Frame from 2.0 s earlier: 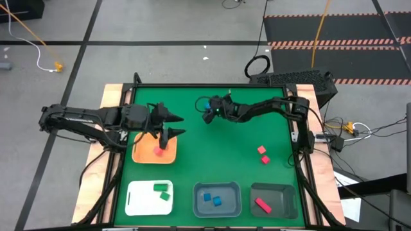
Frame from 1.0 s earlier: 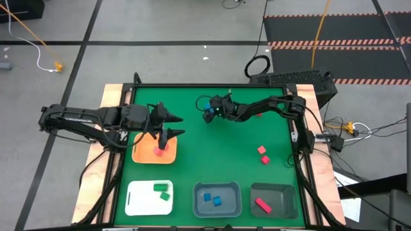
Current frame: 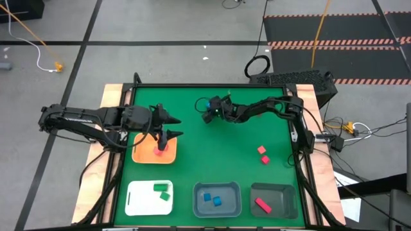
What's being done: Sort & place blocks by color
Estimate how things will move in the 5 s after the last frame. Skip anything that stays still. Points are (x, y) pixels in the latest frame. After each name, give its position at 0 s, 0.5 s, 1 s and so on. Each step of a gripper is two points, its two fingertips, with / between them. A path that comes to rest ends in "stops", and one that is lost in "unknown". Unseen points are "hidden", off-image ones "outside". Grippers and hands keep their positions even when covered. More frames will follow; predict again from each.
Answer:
long blue block: (209, 106) (207, 126) (214, 162) (220, 188) (220, 201) (217, 204) (209, 208) stops
robot's left gripper: (181, 122)/(183, 133) (180, 123)/(182, 133) (180, 123)/(182, 134) (180, 122)/(182, 132) (180, 123)/(182, 134) (180, 127)/(181, 138) (180, 127)/(181, 138) (180, 127)/(181, 138) (178, 116)/(181, 126) (174, 102)/(180, 112) (171, 94)/(177, 103)
robot's right gripper: (207, 110)/(210, 108) (203, 122)/(205, 119) (214, 168)/(213, 163) (221, 190)/(219, 186) (218, 205)/(217, 201) (217, 207)/(215, 202) (217, 206)/(214, 200) (219, 186)/(217, 179) (238, 126)/(244, 122) (247, 117)/(254, 117) (253, 109)/(261, 111)

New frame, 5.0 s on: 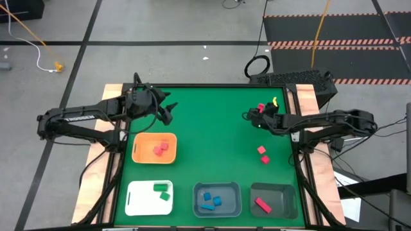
red arch block: (260, 110) (260, 110) (260, 110) hidden hidden (232, 137) (241, 170) (253, 191) (259, 192) (265, 194) (268, 195)
robot's right gripper: (253, 109)/(261, 111) (252, 111)/(261, 114) (255, 111)/(262, 113) (258, 112)/(262, 113) (244, 116)/(248, 115) (234, 141)/(234, 139) (246, 178)/(245, 176) (263, 200)/(263, 199) (271, 201)/(273, 200) (268, 203)/(270, 202) (247, 160)/(246, 156)

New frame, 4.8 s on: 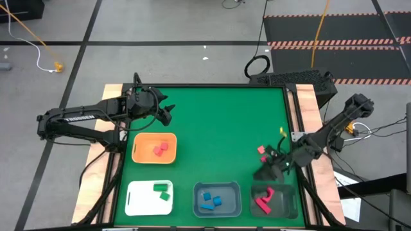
pink cube: (261, 150) (261, 150) (261, 150) (261, 150) (261, 150) (261, 150) (261, 150) hidden hidden hidden (220, 115)
robot's left gripper: (168, 97)/(175, 105) (168, 97)/(175, 105) (168, 97)/(175, 105) (168, 97)/(175, 105) (168, 96)/(175, 104) (168, 96)/(175, 104) (168, 96)/(175, 104) (168, 96)/(175, 104) (173, 101)/(180, 109) (191, 108)/(195, 117) (203, 112)/(207, 122)
robot's right gripper: (256, 178)/(254, 176) (245, 148)/(248, 144) (252, 135)/(257, 133) (249, 130)/(254, 127) (243, 134)/(250, 128) (256, 138)/(266, 133) (256, 149)/(266, 144) (256, 153)/(265, 148) (256, 152)/(259, 150) (231, 135)/(233, 131) (220, 115)/(223, 110)

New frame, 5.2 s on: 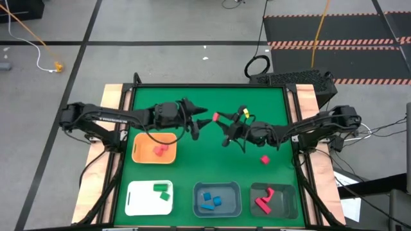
pink cube: (216, 117) (207, 116) (204, 116) (196, 115) hidden hidden hidden hidden (150, 150) stops
robot's left gripper: (208, 110)/(212, 120) (210, 108)/(215, 118) (211, 114)/(212, 116) (206, 113)/(208, 115) (181, 120)/(182, 122) (153, 141)/(155, 143) (146, 146)/(149, 149) (148, 148)/(153, 153) (158, 119)/(163, 124) (163, 107)/(168, 113) (161, 106)/(166, 111)
robot's right gripper: (216, 117)/(218, 112) (207, 118)/(209, 113) (206, 119)/(207, 114) (227, 112)/(233, 105) (219, 130)/(225, 122) (210, 145)/(214, 135) (210, 146)/(214, 135) (211, 145)/(214, 135) (211, 134)/(215, 124) (212, 126)/(217, 117) (213, 124)/(218, 115)

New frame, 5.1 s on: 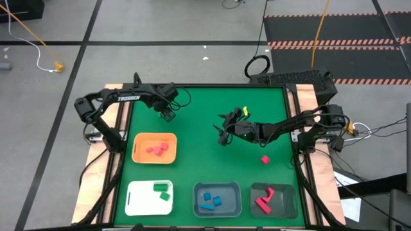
robot's left gripper: (160, 107)/(165, 112) (159, 109)/(164, 114) (162, 109)/(167, 114) (162, 112)/(165, 115) (167, 109)/(170, 112) (181, 127)/(183, 131) (166, 168)/(168, 172) (152, 186)/(153, 191) (154, 185)/(155, 190) (160, 187)/(161, 193) (156, 187)/(157, 193)

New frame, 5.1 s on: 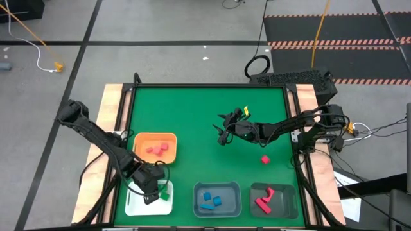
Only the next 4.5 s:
robot's left gripper: (156, 188)/(157, 194) (159, 186)/(160, 192) (161, 183)/(163, 189) (161, 182)/(164, 189) (162, 181)/(165, 190) (169, 151)/(172, 159) (164, 112)/(171, 118) (168, 109)/(175, 114) (181, 111)/(186, 118) (184, 114)/(188, 122)

